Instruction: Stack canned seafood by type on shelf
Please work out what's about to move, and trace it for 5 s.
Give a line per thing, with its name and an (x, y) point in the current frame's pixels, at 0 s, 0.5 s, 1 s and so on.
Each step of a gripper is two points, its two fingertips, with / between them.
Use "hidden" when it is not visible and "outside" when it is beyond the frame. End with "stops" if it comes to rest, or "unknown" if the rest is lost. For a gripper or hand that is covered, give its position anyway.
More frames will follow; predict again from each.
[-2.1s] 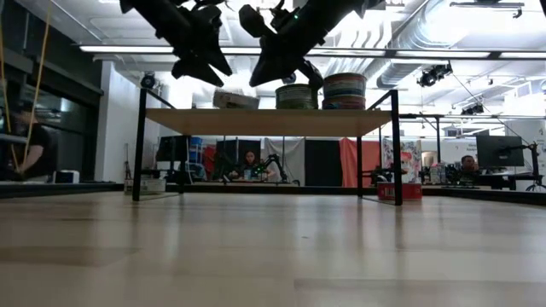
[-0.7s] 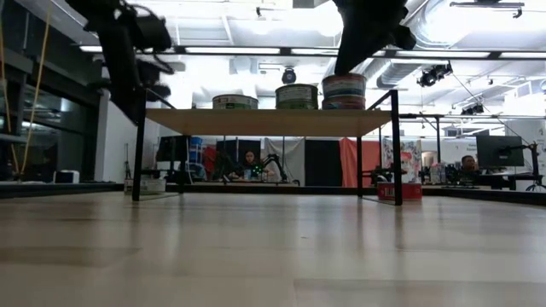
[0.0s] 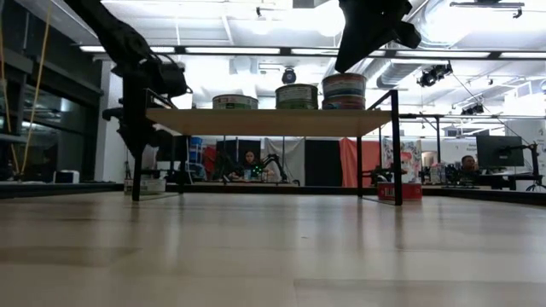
green and white tuna can: (145, 186) (145, 186) (145, 186) (125, 187) (105, 188) (92, 189) (102, 189) (99, 189) (86, 190) (93, 192) (130, 197)
green and white tuna can: (235, 104) (237, 104) (245, 105) (246, 105) (248, 105) stops
wooden shelf with black frame: (269, 136) (271, 136) (279, 136) (281, 136) (283, 136) stops
robot's left gripper: (137, 155)/(137, 155) (140, 175)/(140, 175) (152, 176)/(152, 176) (139, 183)/(139, 183) (103, 182)/(103, 182) (75, 182)/(75, 182) (94, 173)/(94, 173) (91, 187)/(91, 187) (57, 177)/(57, 177) (60, 184)/(60, 184) (133, 191)/(133, 191)
robot's right gripper: (338, 71)/(338, 71) (338, 71)/(338, 71) (335, 70)/(335, 70) (334, 69)/(334, 69) (335, 70)/(335, 70) (335, 70)/(335, 70) (334, 71)/(334, 71) (334, 72)/(334, 72) (333, 73)/(333, 73) (335, 74)/(335, 74) (396, 61)/(396, 61)

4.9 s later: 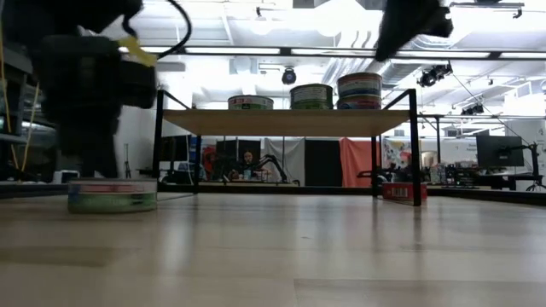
green and white tuna can: (113, 196) (198, 200) (242, 202) (242, 202) (241, 200) (236, 192) (225, 179) (214, 168) (233, 195) (238, 202) (222, 183)
robot's left gripper: (114, 183)/(114, 183) (232, 188)/(232, 188) (256, 114)/(256, 114) (216, 158)/(216, 158) (209, 174)/(209, 174) (212, 184)/(212, 184) (201, 192)/(201, 192) (187, 196)/(187, 196) (183, 205)/(183, 205) (209, 140)/(209, 140) (198, 191)/(198, 191)
robot's right gripper: (374, 60)/(374, 60) (462, 104)/(462, 104) (360, 126)/(360, 126) (316, 166)/(316, 166) (316, 181)/(316, 181) (295, 207)/(295, 207) (274, 161)/(274, 161) (239, 110)/(239, 110) (230, 106)/(230, 106) (306, 183)/(306, 183) (285, 181)/(285, 181)

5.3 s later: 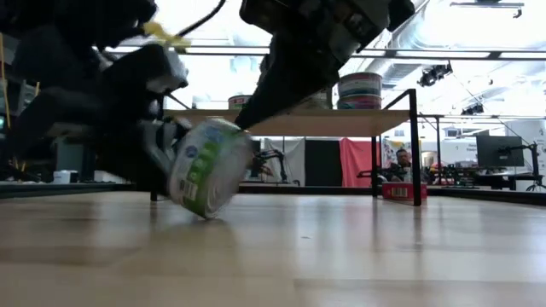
green and white tuna can: (211, 169) (205, 172) (206, 172) (207, 172) (201, 172) (187, 171) (172, 171) (177, 159) (214, 97) (238, 66) (243, 74)
robot's left gripper: (184, 203)/(184, 203) (170, 214)/(170, 214) (102, 165)/(102, 165) (95, 157)/(95, 157) (101, 153)/(101, 153) (104, 151)/(104, 151) (123, 139)/(123, 139) (129, 127)/(129, 127) (144, 10)/(144, 10) (146, 9)/(146, 9) (155, 35)/(155, 35)
robot's right gripper: (245, 128)/(245, 128) (225, 98)/(225, 98) (210, 91)/(208, 92) (254, 141)/(222, 135) (234, 148)/(200, 138) (213, 140)/(182, 132) (202, 124)/(169, 119) (198, 159)/(172, 151) (204, 54)/(201, 49) (248, 71)/(248, 64) (252, 93)/(251, 82)

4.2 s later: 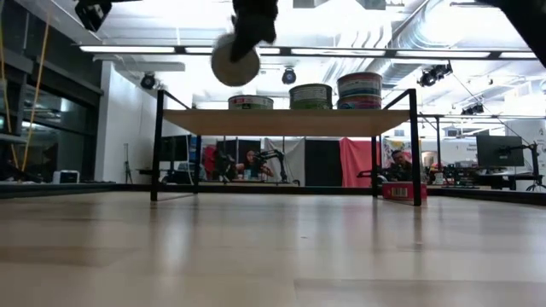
green and white tuna can: (235, 61) (240, 69) (245, 78) (253, 87) (253, 91) stops
red tuna can: (404, 191) (404, 191) (404, 191) (404, 191) (404, 191) (404, 191) (404, 191) (404, 191) (404, 191) (424, 193) (456, 195)
robot's left gripper: outside (149, 19)/(149, 19) (158, 39)/(158, 39) (160, 42)/(160, 42) (162, 45)/(162, 45) (162, 50)/(162, 50) (170, 59)/(170, 59) (179, 54)/(179, 54) (178, 54)/(178, 54) (178, 55)/(178, 55) (171, 66)/(171, 66)
robot's right gripper: (231, 56)/(231, 49) (251, 79)/(250, 72) (244, 87)/(244, 78) (248, 94)/(249, 84) (247, 91)/(247, 81) (263, 53)/(266, 62) (481, 106)/(481, 106) (441, 149)/(441, 149) (417, 162)/(417, 162) (410, 186)/(410, 186) (435, 196)/(435, 196)

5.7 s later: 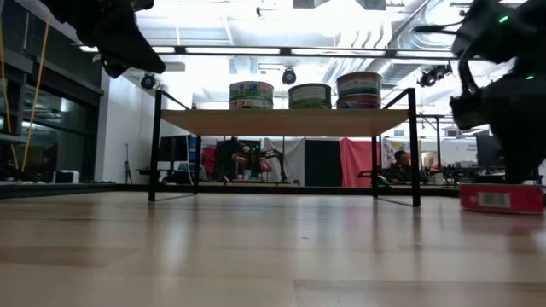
red tuna can: (502, 199) (502, 204) (332, 204) (264, 203) (263, 202) (248, 195) (198, 171) (198, 171) (198, 171) (197, 171) (187, 33)
robot's left gripper: (165, 70)/(165, 70) (184, 48)/(184, 48) (208, 113)/(208, 113) (208, 114)/(208, 114) (224, 166)/(224, 166) (223, 188)/(223, 188) (181, 215)/(181, 215) (97, 180)/(97, 180) (94, 145)/(94, 145) (137, 50)/(137, 50) outside
robot's right gripper: (524, 200)/(524, 200) (536, 203)/(536, 203) (313, 185)/(313, 185) (301, 104)/(301, 104) (340, 192)/(340, 192) (303, 177)/(303, 177) (251, 107)/(251, 107) (208, 51)/(206, 57) (218, 107)/(190, 115) (216, 151)/(198, 148) (195, 24)/(196, 21)

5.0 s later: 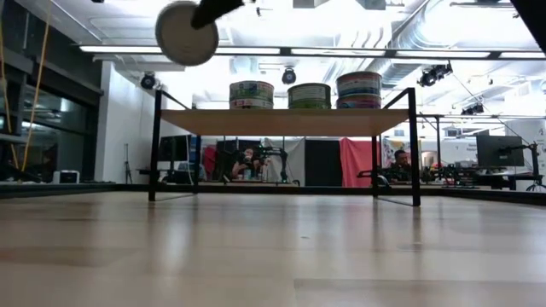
green and white tuna can: (252, 91) (252, 91) (264, 90) stops
red tuna can: (187, 33) (196, 80) (218, 98) (216, 98) (214, 100) (218, 106) stops
green and white tuna can: (252, 106) (252, 106) (264, 106) stops
robot's left gripper: outside outside outside outside outside outside outside outside (160, 48)/(160, 48) (150, 80)/(150, 80) (144, 86)/(144, 86)
robot's right gripper: (195, 24)/(196, 21) (200, 73)/(203, 66) (220, 92)/(224, 85) (209, 93)/(215, 87) (223, 103)/(229, 95) (219, 80)/(226, 75) (282, 57)/(280, 60) (399, 62)/(399, 63) (405, 43)/(405, 43) (430, 56)/(430, 56) (427, 60)/(427, 60)

